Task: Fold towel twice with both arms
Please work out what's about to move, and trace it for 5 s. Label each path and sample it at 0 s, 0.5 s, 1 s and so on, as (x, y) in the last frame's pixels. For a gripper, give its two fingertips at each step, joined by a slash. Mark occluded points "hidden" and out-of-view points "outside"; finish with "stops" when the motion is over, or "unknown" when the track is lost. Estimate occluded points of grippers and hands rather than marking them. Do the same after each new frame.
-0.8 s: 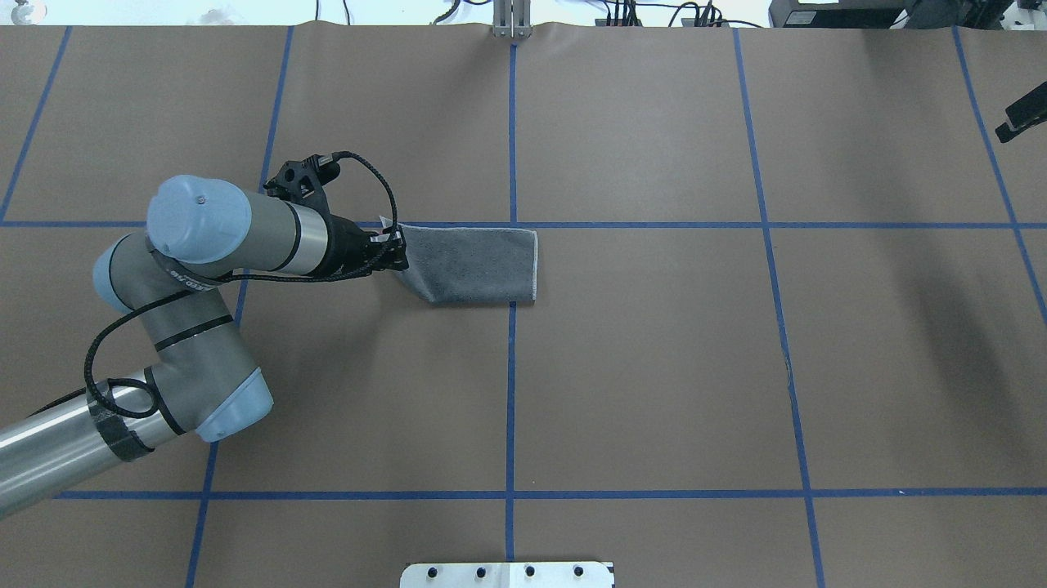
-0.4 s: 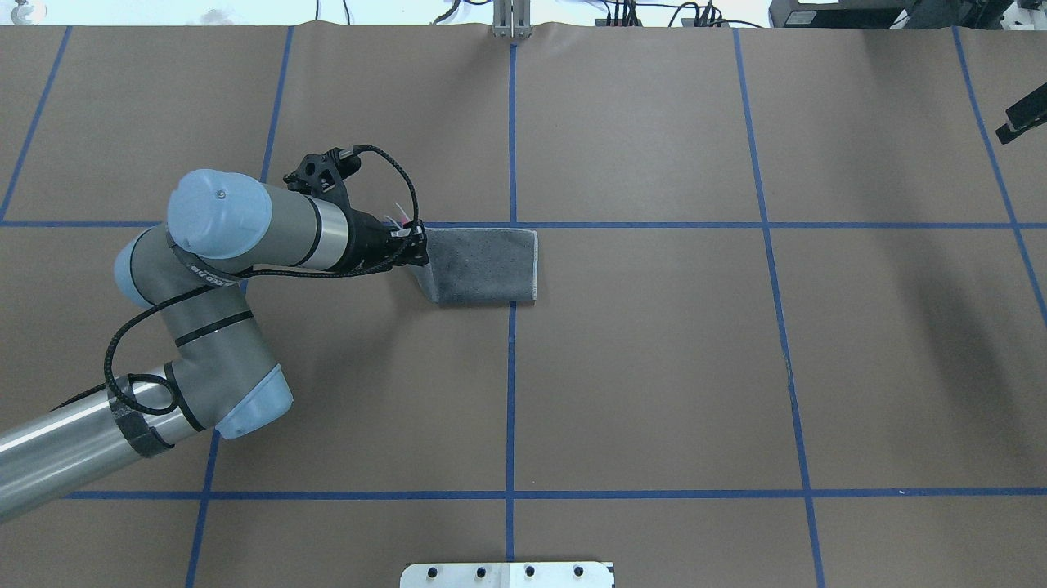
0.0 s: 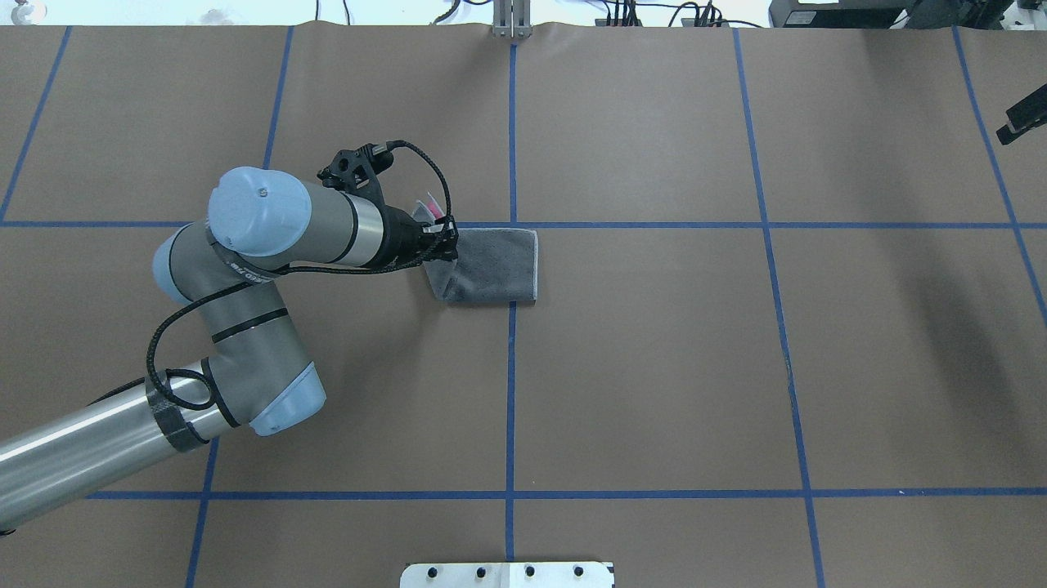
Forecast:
robot's left gripper: (454, 254)/(455, 253) (482, 248)/(483, 248) (503, 253)/(504, 252) (519, 256)/(520, 256) (530, 264)/(531, 263) (537, 265)/(541, 263) (532, 266)/(576, 249) (518, 252)/(575, 231) (400, 207)/(466, 204) (173, 136)/(244, 153) outside
robot's right gripper: (1004, 138)/outside (1004, 138)/outside (1004, 138)/outside (1004, 139)/outside (1004, 139)/outside (1004, 138)/outside (1004, 138)/outside (1006, 143)/outside (1039, 147)/outside outside outside

